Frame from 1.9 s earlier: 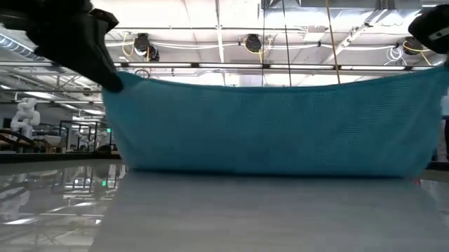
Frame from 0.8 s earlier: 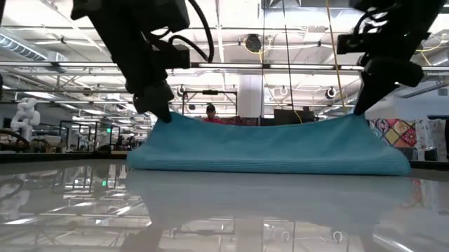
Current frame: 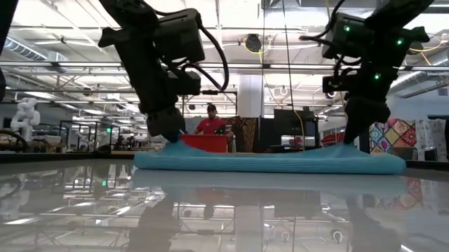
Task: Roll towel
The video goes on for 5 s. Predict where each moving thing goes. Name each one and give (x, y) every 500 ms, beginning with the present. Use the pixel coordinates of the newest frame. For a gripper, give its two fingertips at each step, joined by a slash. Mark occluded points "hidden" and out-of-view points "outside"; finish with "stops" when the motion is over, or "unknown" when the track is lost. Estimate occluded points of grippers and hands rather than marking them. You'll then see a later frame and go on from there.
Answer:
blue towel: (268, 161) (268, 163) (268, 164) (268, 164) (275, 165) (285, 166) (287, 166) (287, 166) (284, 167) stops
robot's left gripper: (175, 134)/(177, 139) (174, 131)/(178, 142) (209, 130)/(209, 138) (207, 143)/(207, 152) (204, 158)/(204, 163) (224, 149)/(221, 157) (228, 131)/(227, 134) (210, 157)/(211, 161) (211, 157)/(208, 164) (225, 131)/(223, 138) (228, 144)/(227, 147)
robot's right gripper: (346, 141)/(346, 140) (343, 142)/(344, 138) (336, 140)/(333, 140) (327, 149)/(323, 147) (339, 171)/(336, 170) (315, 148)/(311, 154) (343, 142)/(339, 142) (359, 173)/(354, 171) (336, 158)/(332, 162) (318, 140)/(314, 143) (309, 157)/(306, 157)

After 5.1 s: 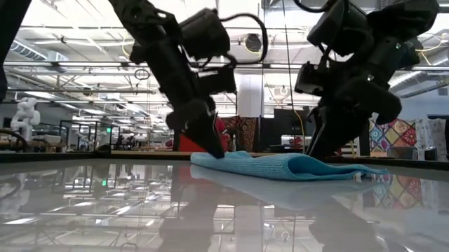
blue towel: (282, 167) (276, 167) (271, 168) (269, 168) (268, 168) (258, 169) (258, 169) (258, 169) (256, 169) (253, 170) (252, 170)
robot's left gripper: (224, 152)/(223, 156) (221, 161)/(219, 167) (220, 153)/(218, 159) (228, 142)/(223, 145) (219, 158)/(210, 162) (205, 172)/(194, 175) (227, 143)/(218, 147) (207, 119)/(190, 130) (200, 120)/(179, 137) (211, 159)/(193, 179) (201, 178)/(184, 193)
robot's right gripper: (310, 161)/(307, 161) (311, 170)/(308, 174) (315, 147)/(311, 151) (292, 146)/(291, 146) (282, 156)/(282, 156) (285, 164)/(285, 163) (284, 124)/(282, 124) (338, 109)/(311, 106) (324, 162)/(302, 149) (312, 183)/(295, 169) (308, 182)/(307, 181)

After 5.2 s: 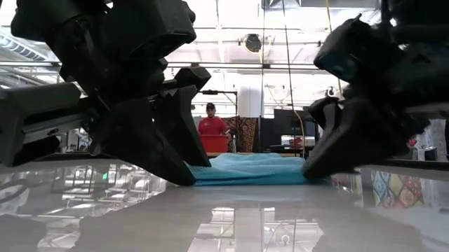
blue towel: (251, 170) (265, 159) (264, 158) (267, 161) (271, 164) (274, 161) (275, 159) (275, 162) (275, 169) stops
robot's left gripper: (199, 179)/(181, 195) (198, 176)/(181, 192) (201, 162)/(176, 188) (199, 165)/(195, 169) (207, 170)/(207, 171) (212, 172)/(212, 172) (213, 144)/(213, 144) (218, 144)/(218, 144) (211, 147)/(199, 140) (209, 133)/(185, 151) (235, 169)/(224, 188)
robot's right gripper: (305, 170)/(305, 170) (290, 126)/(290, 126) (287, 127)/(287, 127) (283, 124)/(283, 124) (309, 149)/(309, 149) (316, 165)/(316, 165) (336, 133)/(331, 141) (378, 122)/(349, 119) (387, 178)/(356, 164) (367, 184)/(339, 164) (336, 185)/(316, 168)

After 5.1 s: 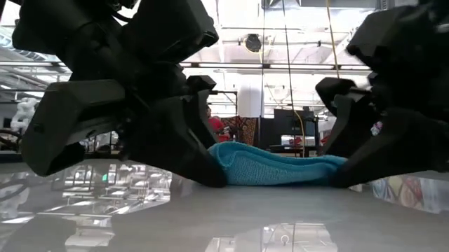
blue towel: (275, 167) (276, 166) (276, 165) (280, 164) (285, 164) (283, 166) (277, 165) (277, 164) (277, 166) (276, 169) (280, 168)
robot's left gripper: (235, 173)/(229, 184) (236, 161)/(236, 161) (227, 179)/(227, 179) (227, 180)/(227, 180) (235, 175)/(236, 174) (237, 173)/(238, 172) (239, 161)/(241, 158) (230, 118)/(228, 101) (227, 102)/(204, 118) (223, 160)/(199, 180) (219, 169)/(218, 170)
robot's right gripper: (327, 183)/(314, 171) (330, 178)/(330, 178) (329, 161)/(329, 162) (348, 102)/(327, 122) (392, 147)/(350, 129) (359, 177)/(330, 154) (339, 187)/(318, 171) (342, 197)/(340, 196) (338, 197)/(337, 197) (334, 192)/(333, 192) (329, 184)/(328, 183)

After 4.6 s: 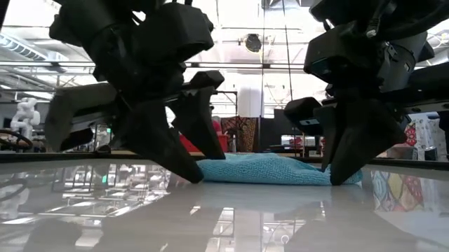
blue towel: (276, 170) (281, 168) (283, 149) (276, 157) (270, 162) (266, 162) (262, 163) (254, 164) (248, 162) (250, 162) (252, 163)
robot's left gripper: (224, 161)/(202, 179) (221, 167)/(221, 168) (232, 135)/(232, 134) (214, 153)/(215, 152) (213, 158)/(213, 158) (203, 173)/(203, 173) (202, 183)/(203, 183) (198, 186)/(198, 186) (195, 156)/(193, 156) (196, 77)/(189, 79) (209, 106)/(199, 123)
robot's right gripper: (333, 191)/(332, 191) (330, 174)/(330, 174) (327, 133)/(324, 136) (331, 141)/(322, 148) (352, 156)/(329, 144) (332, 169)/(308, 144) (322, 186)/(301, 165) (303, 186)/(295, 176) (293, 184)/(293, 184) (294, 172)/(294, 172) (291, 168)/(291, 168)

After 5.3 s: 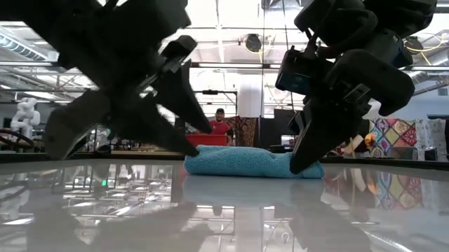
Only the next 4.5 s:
blue towel: (253, 163) (254, 164) (263, 158) (274, 154) (282, 157) (290, 160) (288, 163) (286, 165) (288, 163) (306, 165)
robot's left gripper: (212, 128)/(200, 150) (216, 148)/(201, 172) (208, 178)/(204, 181) (212, 149)/(211, 149) (211, 149)/(210, 148) (223, 167)/(223, 166) (228, 160)/(228, 158) (239, 163)/(235, 150) (248, 115)/(230, 120) (256, 131)/(239, 154)
robot's right gripper: (293, 168)/(293, 168) (291, 167)/(291, 167) (298, 163)/(298, 163) (331, 131)/(330, 132) (365, 137)/(347, 138) (379, 162)/(347, 135) (369, 193)/(335, 161) (344, 195)/(338, 190) (343, 182)/(343, 182) (358, 176)/(357, 176)

